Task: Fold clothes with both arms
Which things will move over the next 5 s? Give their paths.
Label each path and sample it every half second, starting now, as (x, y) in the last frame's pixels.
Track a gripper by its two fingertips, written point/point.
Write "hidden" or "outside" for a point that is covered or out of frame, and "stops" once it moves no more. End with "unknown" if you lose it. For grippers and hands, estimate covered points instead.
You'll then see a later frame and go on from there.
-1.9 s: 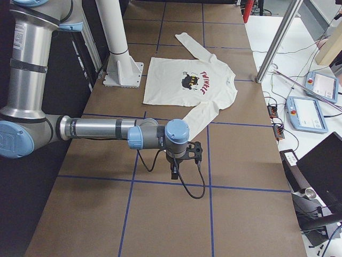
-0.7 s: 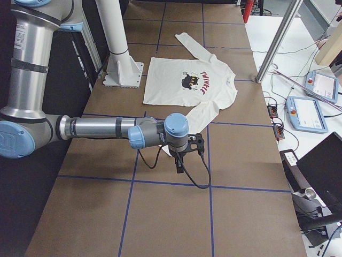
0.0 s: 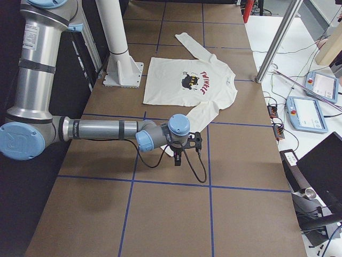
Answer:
white long-sleeve shirt: (192, 88) (192, 88) (192, 88) (192, 88) (192, 88) (192, 88) (192, 87) (192, 83) (191, 80) stops
robot's right gripper: (177, 145)/(177, 162) (177, 146)/(176, 160) (175, 146)/(174, 159) (173, 149)/(172, 160) (172, 152)/(171, 159) (172, 152)/(172, 152) (178, 127)/(178, 127) (191, 83)/(191, 83) (194, 54)/(194, 54) (192, 50)/(192, 50) (194, 43)/(192, 50)

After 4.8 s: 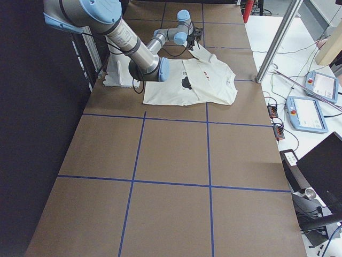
robot's left gripper: outside (190, 3)/(189, 6) (190, 17)/(190, 20) (188, 26)/(187, 30) (187, 30)/(187, 33) (186, 31)/(185, 35) (186, 32)/(185, 35) (186, 33)/(186, 33) (190, 35)/(190, 35) (197, 58)/(197, 58) (195, 85)/(195, 85)
robot's right gripper: (194, 47)/(193, 50) (196, 47)/(192, 57) (206, 68)/(202, 78) (203, 87)/(201, 99) (199, 96)/(198, 109) (198, 96)/(197, 109) (198, 97)/(197, 110) (198, 97)/(197, 109) (198, 100)/(197, 114) (197, 109)/(196, 123) (192, 115)/(192, 130)

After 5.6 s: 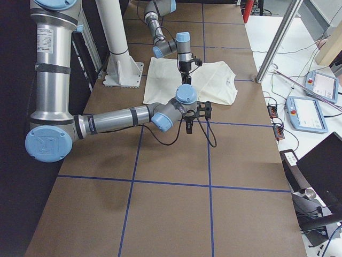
robot's left gripper: (187, 90)/(189, 91) (192, 72)/(195, 74) (188, 57)/(190, 59) (187, 55)/(189, 57) (187, 55)/(189, 57) (187, 55)/(189, 57) (187, 55)/(189, 57) (187, 55)/(189, 57) (187, 55)/(189, 57) (187, 53)/(190, 55) (186, 48)/(188, 49)
robot's right gripper: (191, 114)/(191, 130) (189, 103)/(188, 118) (172, 84)/(168, 96) (160, 83)/(155, 93) (154, 90)/(147, 99) (148, 95)/(142, 103) (147, 98)/(142, 104) (146, 101)/(143, 105) (145, 103)/(144, 103) (145, 99)/(145, 99) (148, 91)/(148, 92)

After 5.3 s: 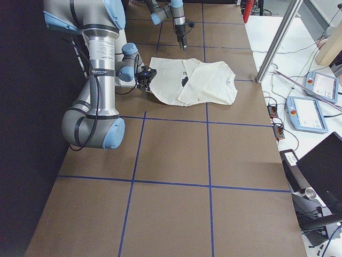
white long-sleeve shirt: (191, 82) (191, 82) (191, 82) (191, 82) (191, 82) (191, 81) (190, 81) (191, 80) (192, 80) (198, 81) (201, 81)
robot's left gripper: (183, 48)/(185, 51) (165, 53)/(168, 57) (155, 55)/(158, 59) (152, 56)/(155, 60) (152, 56)/(154, 59) (152, 58)/(153, 59) (151, 55)/(151, 55) (150, 47)/(150, 47) (170, 46)/(170, 47) (193, 52)/(193, 52) (205, 56)/(205, 56)
robot's right gripper: (149, 90)/(149, 90) (149, 90)/(149, 90) (149, 90)/(149, 90) (149, 90)/(149, 90) (149, 90)/(149, 90) (149, 90)/(148, 90) (147, 89)/(147, 89) (143, 84)/(142, 84) (162, 79)/(161, 79) (186, 83)/(186, 83) (205, 92)/(205, 92)

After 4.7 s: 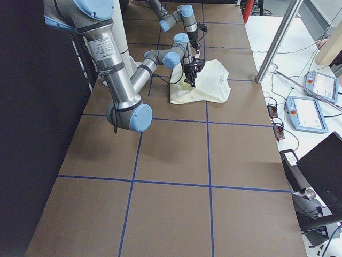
robot's left gripper: (198, 54)/(198, 54) (207, 56)/(208, 56) (212, 53)/(212, 53) (213, 55)/(213, 55) (214, 55)/(215, 56) (216, 52)/(218, 54) (213, 50)/(215, 52) stops
robot's right gripper: (193, 86)/(193, 86) (208, 94)/(208, 94) (214, 96)/(214, 96) (216, 99)/(216, 99) (218, 101)/(217, 102) (220, 93)/(218, 97) (204, 93)/(200, 99) (193, 95)/(187, 102) (187, 99)/(181, 106) (184, 101)/(181, 105) (182, 102)/(181, 102)

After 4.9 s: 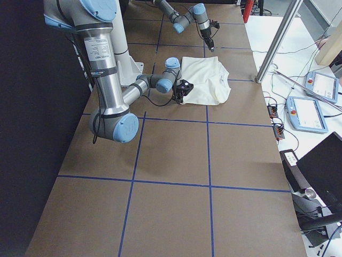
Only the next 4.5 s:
white long-sleeve shirt: (204, 81) (181, 90) (162, 95) (156, 96) (156, 96) (156, 96) (156, 96) (158, 96) (170, 90) (180, 86)
robot's left gripper: (211, 50)/(213, 52) (209, 52)/(210, 53) (204, 54)/(205, 55) (186, 53)/(190, 53) (171, 63)/(175, 65) (167, 67)/(171, 69) (168, 68)/(171, 70) (168, 70)/(169, 71) (179, 66)/(179, 66) (211, 64)/(211, 64)
robot's right gripper: (182, 102)/(182, 102) (161, 95)/(161, 95) (121, 84)/(121, 85) (134, 80)/(128, 87) (169, 78)/(159, 88) (181, 83)/(172, 93) (183, 82)/(174, 93) (185, 80)/(176, 91) (188, 79)/(179, 90) (190, 74)/(181, 85)

